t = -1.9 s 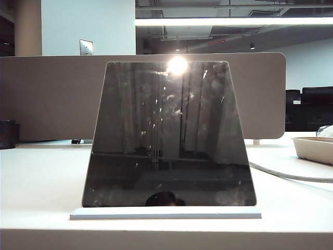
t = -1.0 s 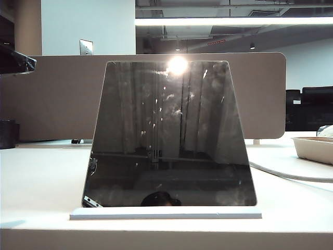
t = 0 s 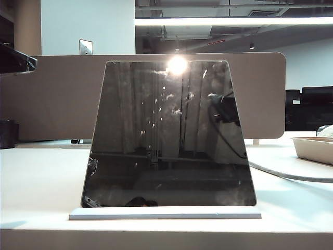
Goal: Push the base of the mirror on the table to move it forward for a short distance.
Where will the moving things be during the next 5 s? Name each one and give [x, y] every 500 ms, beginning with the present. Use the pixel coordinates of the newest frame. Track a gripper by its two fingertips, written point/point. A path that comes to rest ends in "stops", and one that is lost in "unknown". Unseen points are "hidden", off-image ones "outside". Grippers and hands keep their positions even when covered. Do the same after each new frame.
rectangular mirror with white base: [168, 142] [168, 142] [168, 142] [168, 142] [168, 142] [168, 142] [165, 141] [171, 137] [175, 135] [175, 132] [165, 130]
robot's right gripper: outside [161, 123]/[161, 123] [162, 186]/[162, 186] [169, 194]/[169, 194] [182, 209]/[182, 209] [178, 220]/[178, 220] [162, 217]/[162, 217] [175, 206]/[175, 206] [184, 199]/[184, 199] [188, 190]/[188, 190] [167, 181]/[167, 181]

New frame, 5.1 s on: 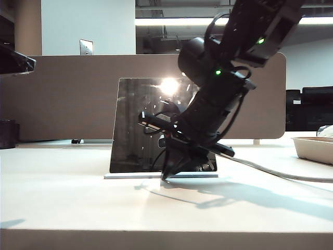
rectangular mirror with white base: [162, 129] [155, 127] [157, 126] stops
robot's left gripper: [31, 63]/[31, 63] [28, 65]/[28, 65] [28, 65]/[28, 65] [28, 65]/[28, 65] outside outside outside outside stops
robot's right gripper: [164, 179]/[164, 179] [153, 173]/[153, 173] [156, 169]/[156, 169] [158, 168]/[158, 168] [144, 34]/[144, 34] outside outside outside outside outside outside

